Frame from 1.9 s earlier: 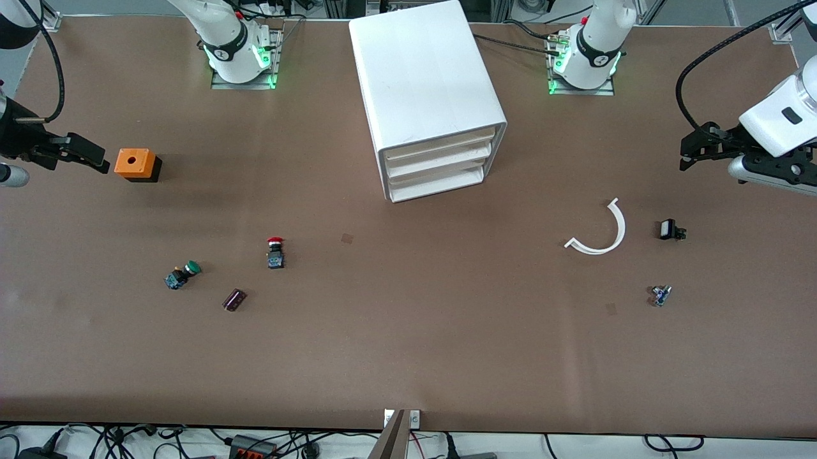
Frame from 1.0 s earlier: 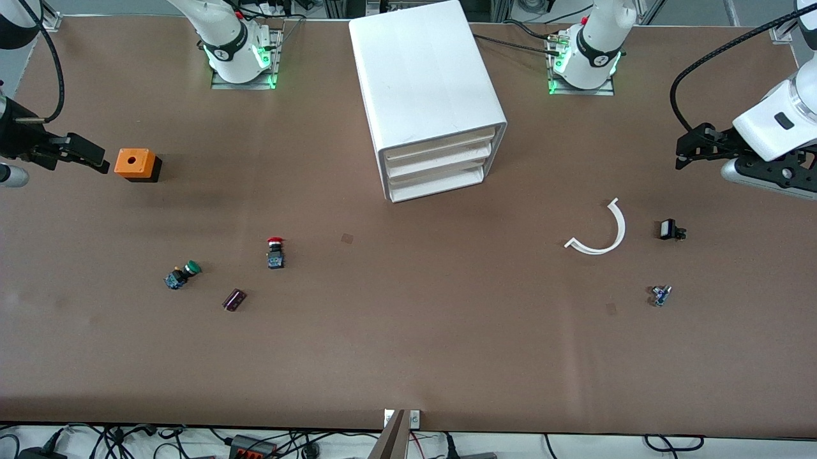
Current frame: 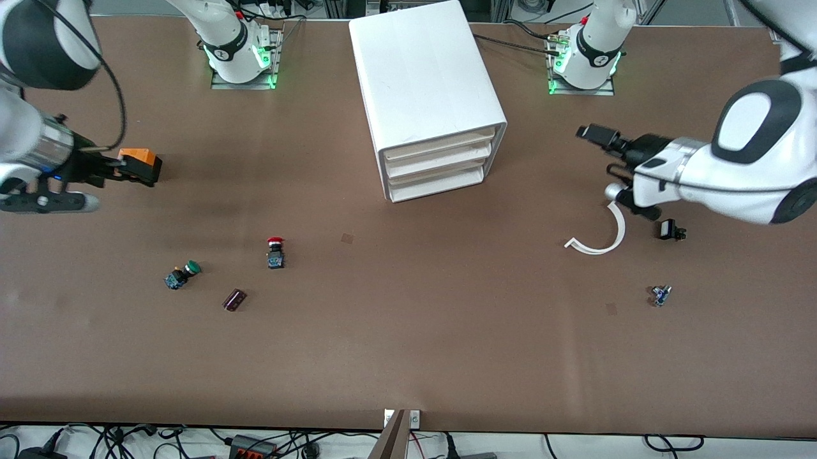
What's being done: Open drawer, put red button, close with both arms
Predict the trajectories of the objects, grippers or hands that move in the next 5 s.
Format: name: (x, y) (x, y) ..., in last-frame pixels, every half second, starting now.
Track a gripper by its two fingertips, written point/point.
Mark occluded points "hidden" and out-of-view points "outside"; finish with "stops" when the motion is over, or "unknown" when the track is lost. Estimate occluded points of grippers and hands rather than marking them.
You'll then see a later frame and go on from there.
white drawer: (431, 130) (431, 130) (431, 130) (432, 130) (433, 134) (444, 177) (448, 188) stops
robot's left gripper: (578, 132)/(604, 149) (490, 173)/(507, 195) (471, 155)/(480, 178) (463, 149)/(469, 165) (462, 156)/(463, 160) (479, 211)/(480, 215) (507, 216)/(513, 236) (559, 210)/(585, 229) (616, 215)/(656, 230) (662, 222)/(713, 235) (659, 223)/(711, 233)
robot's right gripper: (105, 183)/(151, 183) (186, 215)/(225, 210) (229, 247)/(266, 240) (247, 255)/(281, 247) (251, 253)/(284, 245) (260, 251)/(279, 246) (262, 262)/(274, 259) (285, 265)/(299, 259) (369, 221)/(382, 213) (417, 191)/(428, 184) (431, 185)/(442, 179)

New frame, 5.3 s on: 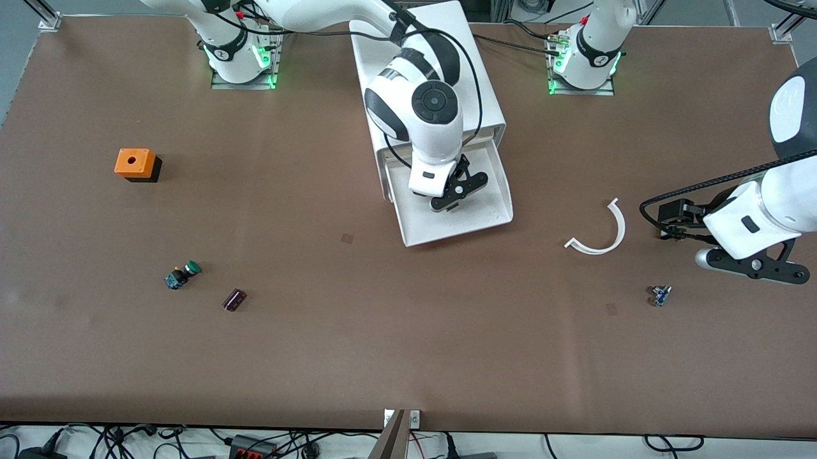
red push button: hidden hidden hidden (443, 196) (443, 196) (437, 178) hidden hidden hidden hidden hidden
white drawer: (448, 189) (448, 189) (448, 189) (448, 189) (448, 189) (442, 170) (435, 143) (432, 131) stops
robot's left gripper: (663, 223)/(715, 233) (663, 223)/(716, 232) (640, 225)/(688, 228) (538, 257)/(581, 252) (463, 263)/(500, 261) (438, 227)/(473, 225) (427, 189)/(462, 186) (424, 171)/(458, 169) (446, 193)/(482, 192) (561, 231)/(604, 231) (636, 209)/(687, 216)
robot's right gripper: (433, 193)/(444, 187) (430, 198)/(451, 188) (399, 222)/(441, 212) (278, 249)/(323, 250) (175, 263)/(221, 265) (108, 246)/(156, 251) (54, 214)/(103, 216) (36, 201)/(88, 202) (37, 201)/(89, 202) (51, 189)/(101, 189) (61, 164)/(110, 165)

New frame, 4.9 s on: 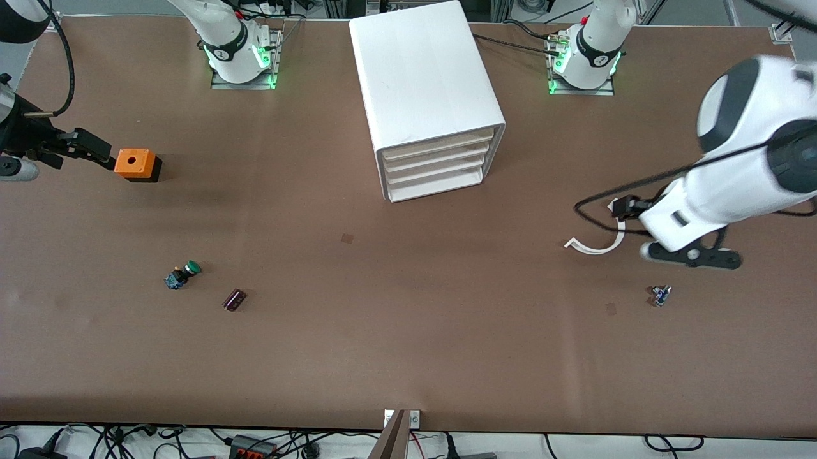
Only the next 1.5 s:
robot's left gripper: (618, 218)/(668, 223) (687, 184)/(740, 190) (676, 175)/(726, 181) (676, 176)/(726, 181)

